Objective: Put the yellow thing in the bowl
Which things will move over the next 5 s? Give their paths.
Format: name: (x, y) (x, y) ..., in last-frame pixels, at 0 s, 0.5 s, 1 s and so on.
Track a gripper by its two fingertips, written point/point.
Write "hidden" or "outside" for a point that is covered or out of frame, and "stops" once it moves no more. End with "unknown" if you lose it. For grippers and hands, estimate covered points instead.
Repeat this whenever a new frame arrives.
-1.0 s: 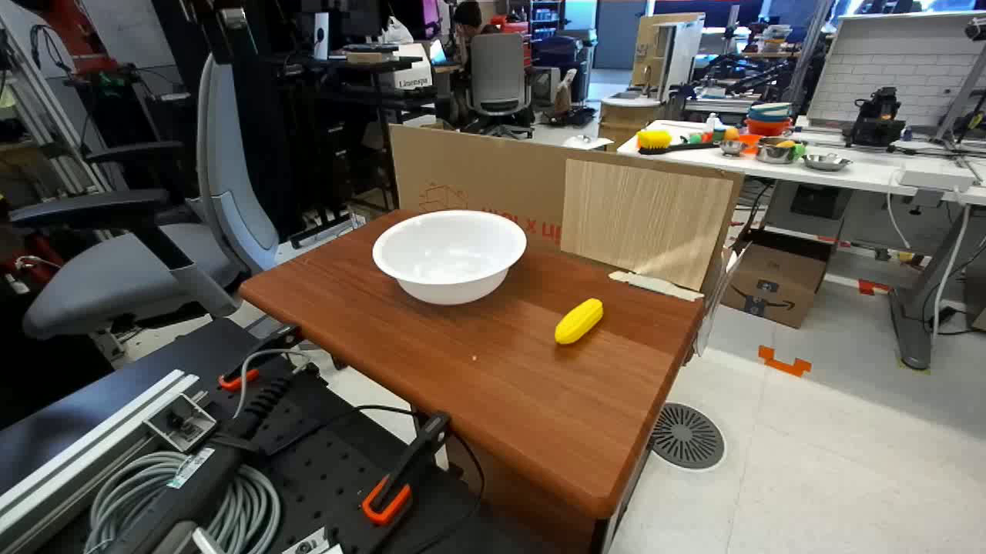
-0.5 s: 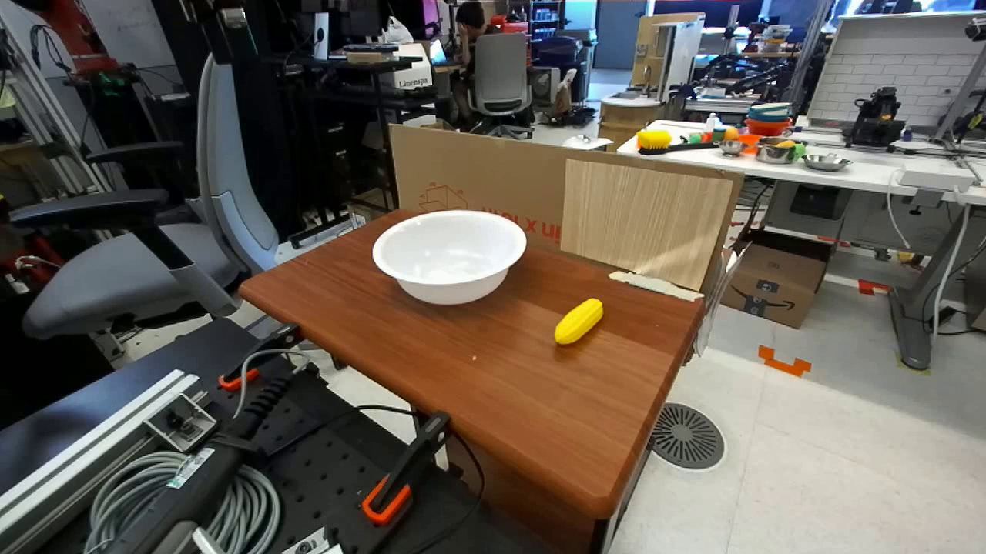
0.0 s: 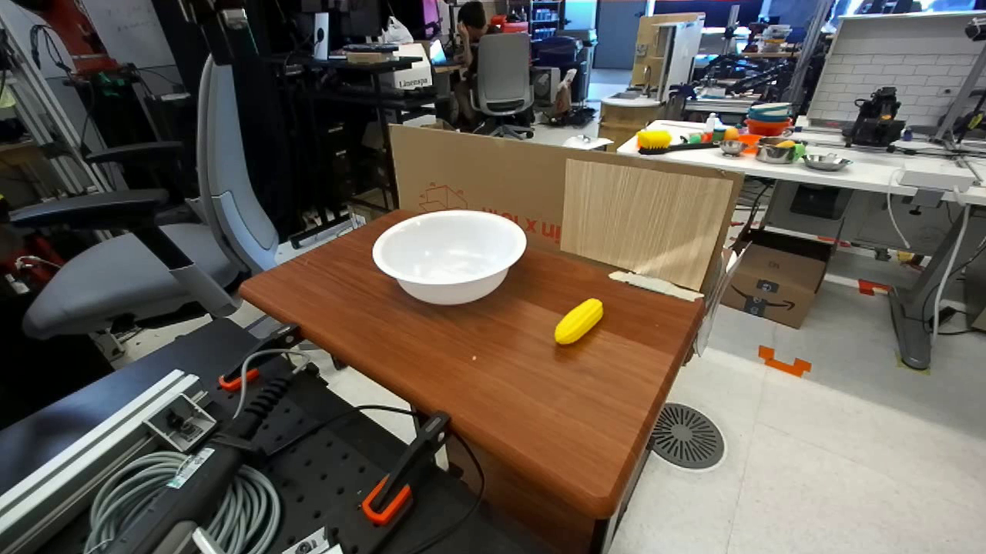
gripper: (249, 55)/(230, 62) (306, 48)/(277, 53) (421, 80)/(379, 75) (427, 87)/(385, 81) (510, 92)/(462, 84) (593, 182)/(540, 159) (610, 253)/(559, 224) (602, 290)/(553, 259) (590, 332)/(542, 295) (612, 358)/(556, 314) (626, 351)/(565, 309)

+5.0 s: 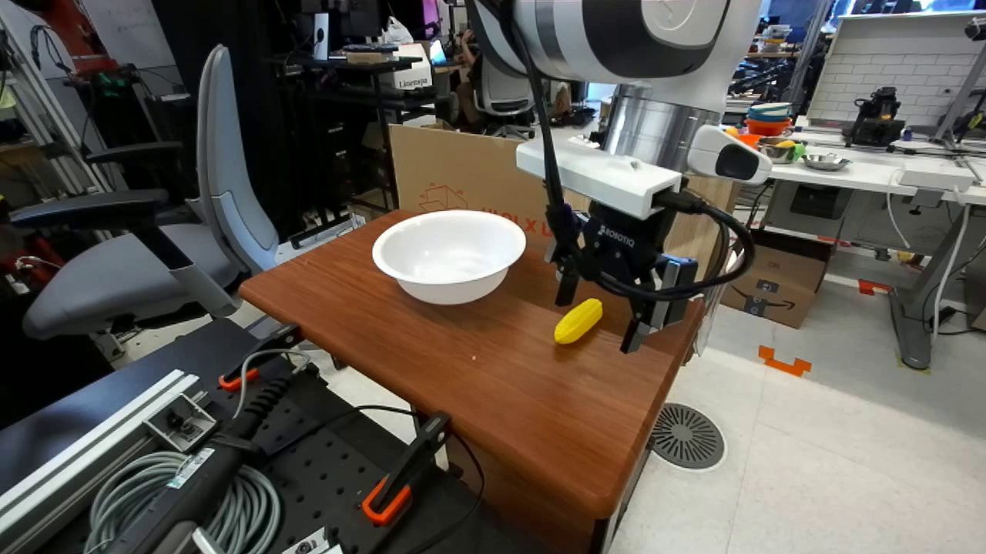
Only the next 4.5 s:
yellow toy corn cob: (579, 322) (579, 322) (579, 322) (579, 322) (586, 323) (562, 261) (493, 206) (454, 217) (467, 256) (468, 273)
gripper: (626, 351)/(565, 309) (624, 333)/(563, 296) (615, 343)/(561, 307) (613, 350)/(573, 322) (607, 335)/(589, 323) (596, 276)/(578, 266) (505, 197)/(489, 191) (467, 223)/(452, 217) (481, 248)/(460, 238) (496, 238)/(454, 220)

